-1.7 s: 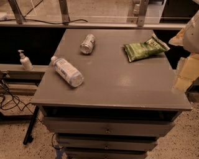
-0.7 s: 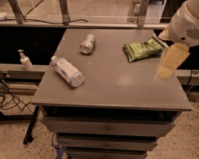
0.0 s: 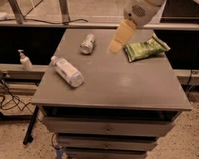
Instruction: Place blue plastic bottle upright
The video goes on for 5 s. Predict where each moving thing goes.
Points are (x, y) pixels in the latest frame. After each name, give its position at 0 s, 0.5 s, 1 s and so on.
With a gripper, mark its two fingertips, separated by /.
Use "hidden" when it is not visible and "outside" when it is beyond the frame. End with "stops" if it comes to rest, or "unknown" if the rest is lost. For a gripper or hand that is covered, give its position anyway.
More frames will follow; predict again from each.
robot gripper with yellow fingers: (110, 53)/(131, 26) (106, 52)/(130, 24) (95, 47)/(123, 26) (78, 43)/(110, 31) (58, 45)/(92, 38) (47, 50)/(82, 44) (40, 56)/(75, 47) (37, 62)/(72, 51) (40, 71)/(73, 57) (47, 75)/(73, 61) (56, 75)/(72, 63)

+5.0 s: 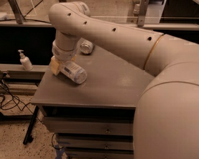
clear plastic bottle with blue label: (70, 70) (70, 69) (72, 62) (75, 51) (79, 40) (79, 35) (76, 39) (76, 40) (79, 42) (77, 42) (75, 42)
robot gripper with yellow fingers: (56, 75)/(72, 63) (57, 74)/(72, 62) (59, 64)/(72, 54) (61, 50)/(73, 41) (63, 35)/(74, 29) (63, 29)/(75, 24) (61, 32)/(73, 26) (62, 34)/(75, 28) (65, 36)/(80, 29) (63, 37)/(78, 29) (62, 37)/(77, 29)

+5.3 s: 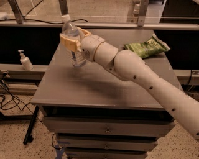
clear plastic bottle with blue label: (74, 42) (69, 43) (64, 44) (63, 45) (61, 45) (60, 45) (60, 46) (59, 48) (59, 50) stops
robot gripper with yellow fingers: (61, 37)/(76, 29) (56, 38)/(72, 29) (52, 39)/(67, 30) (50, 40)/(65, 31) (48, 40)/(64, 31) (47, 40)/(63, 31) (47, 41)/(63, 31) (46, 44)/(62, 33) (45, 47)/(62, 36) (44, 51)/(65, 38) (43, 56)/(73, 39)

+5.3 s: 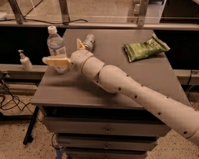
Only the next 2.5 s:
robot gripper with yellow fingers: (43, 60)/(78, 39) (64, 61)/(98, 47) (81, 64)/(114, 54) (92, 63)/(124, 51) (93, 53)/(128, 30) (94, 47)/(130, 16)

